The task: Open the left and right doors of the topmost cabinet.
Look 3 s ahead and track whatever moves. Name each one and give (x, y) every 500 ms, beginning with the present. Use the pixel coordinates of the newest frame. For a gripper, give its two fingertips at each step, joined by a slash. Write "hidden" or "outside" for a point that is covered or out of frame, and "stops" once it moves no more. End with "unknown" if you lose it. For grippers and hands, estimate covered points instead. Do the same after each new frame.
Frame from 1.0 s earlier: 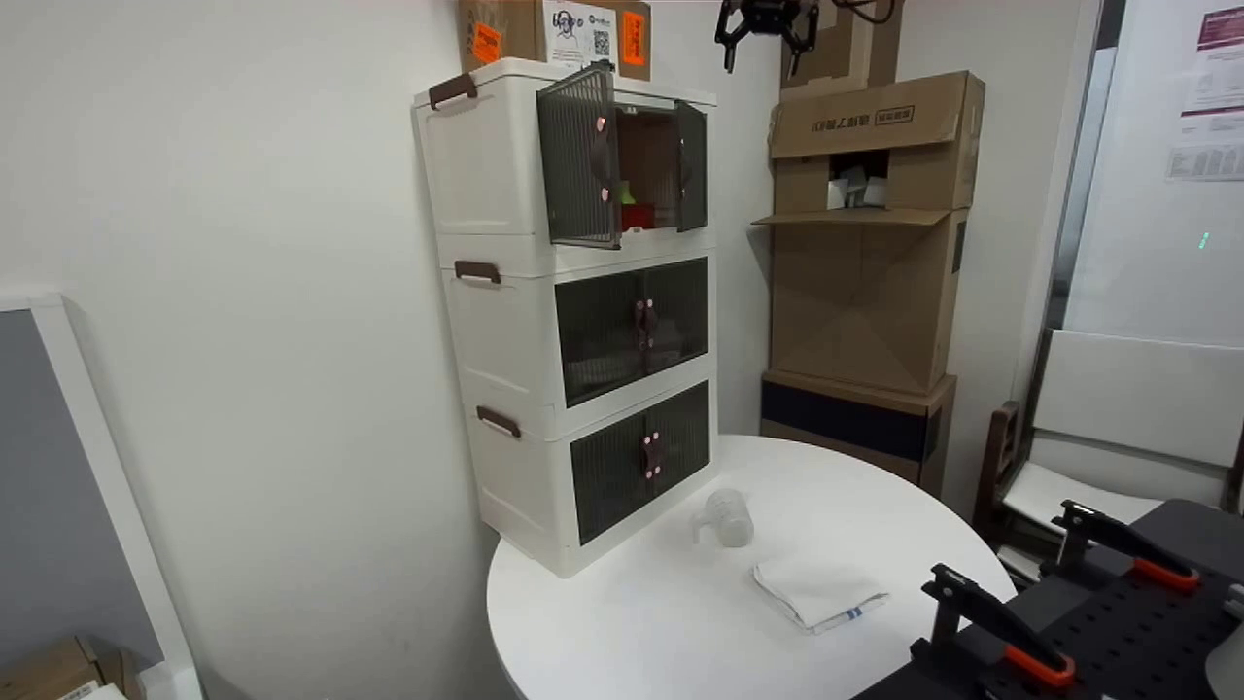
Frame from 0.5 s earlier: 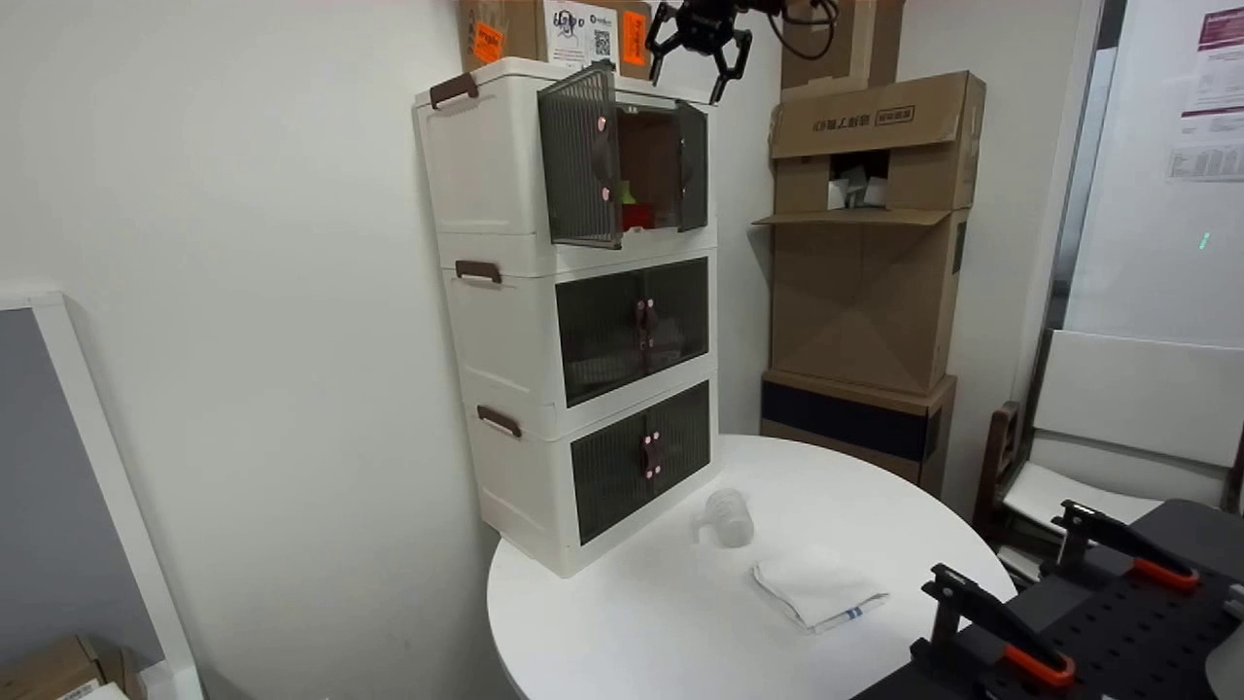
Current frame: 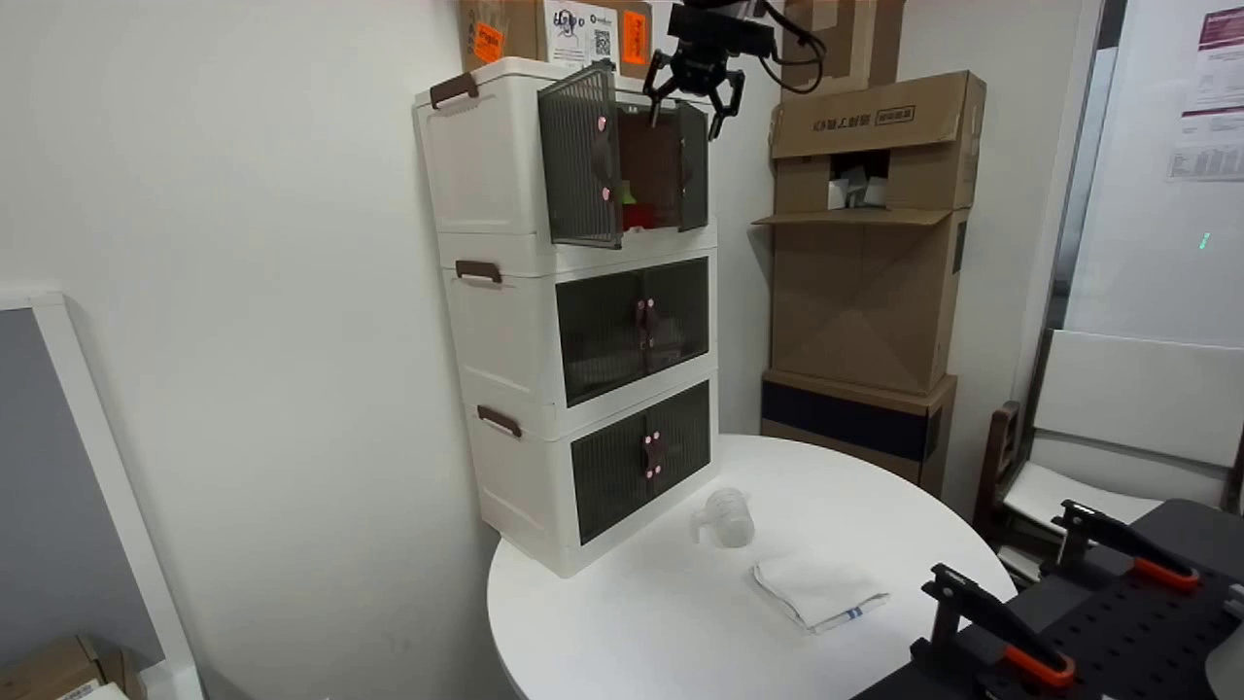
dark translucent cabinet door: (692, 167) (721, 164) (744, 165) stops
gripper: (707, 139)/(655, 127) (768, 115)/(715, 110) (851, 112)/(796, 109) (910, 97)/(854, 96) (807, 60)/(755, 51) (713, 153)/(663, 146) (794, 250)/(764, 267)

